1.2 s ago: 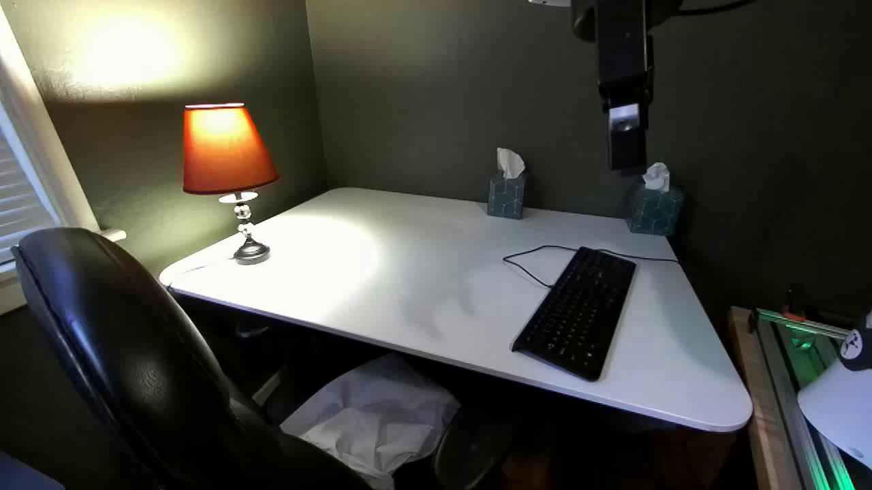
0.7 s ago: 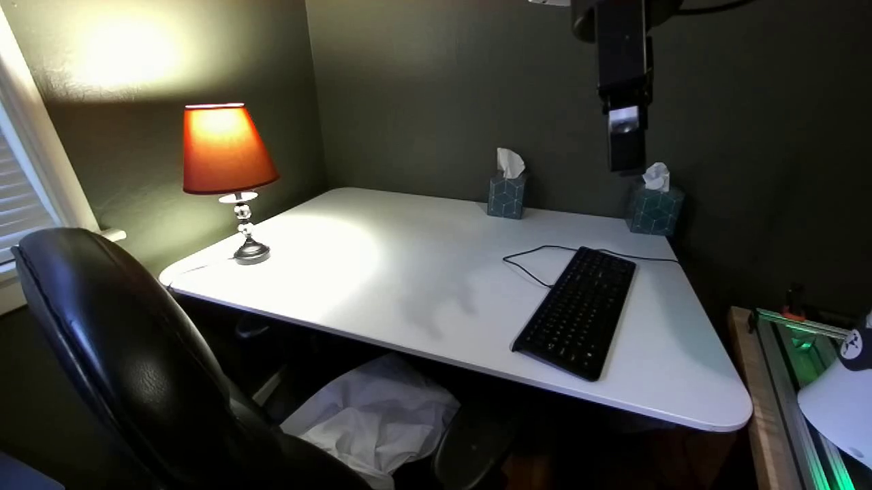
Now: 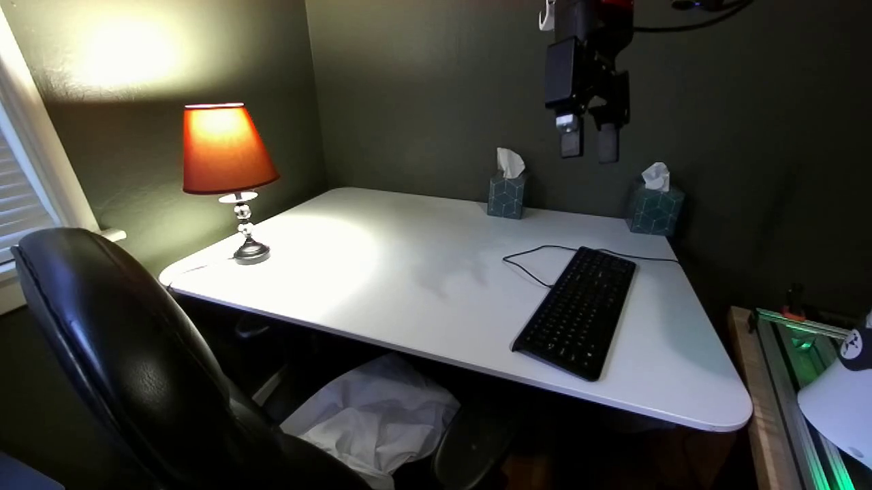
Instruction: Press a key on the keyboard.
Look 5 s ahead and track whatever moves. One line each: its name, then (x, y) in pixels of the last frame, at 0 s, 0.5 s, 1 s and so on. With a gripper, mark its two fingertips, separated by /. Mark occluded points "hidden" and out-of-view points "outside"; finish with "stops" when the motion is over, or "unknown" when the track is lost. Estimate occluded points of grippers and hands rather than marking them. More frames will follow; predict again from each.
gripper: (608, 163)/(575, 159) (610, 161)/(576, 165) (615, 161)/(586, 174) (615, 162)/(586, 175) (621, 181)/(596, 200) (611, 222)/(603, 232) (600, 251)/(600, 251) (597, 259)/(597, 260) (599, 264)/(599, 264) (602, 283)/(602, 283) (595, 295)/(595, 295)

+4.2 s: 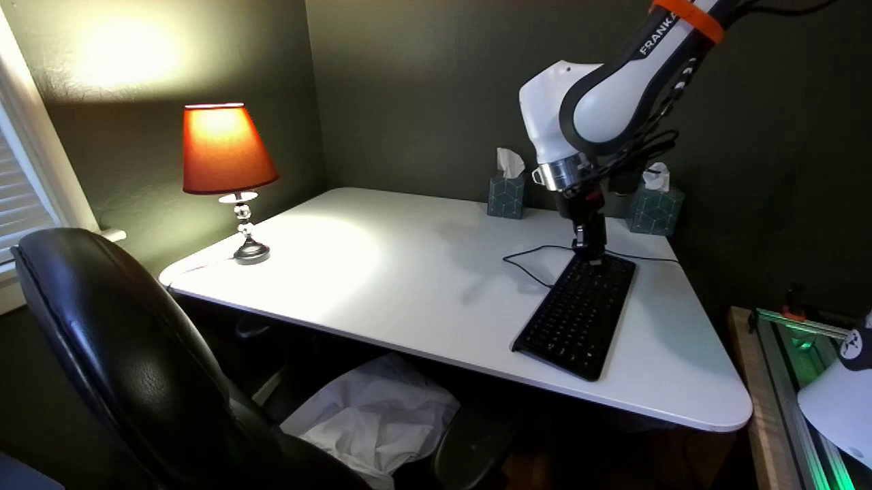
gripper: (602, 271)/(602, 272) (600, 289)/(600, 289) (592, 298)/(592, 299) (590, 304)/(590, 304) (594, 308)/(594, 308) (590, 309)/(590, 309) (587, 311)/(587, 311) stops

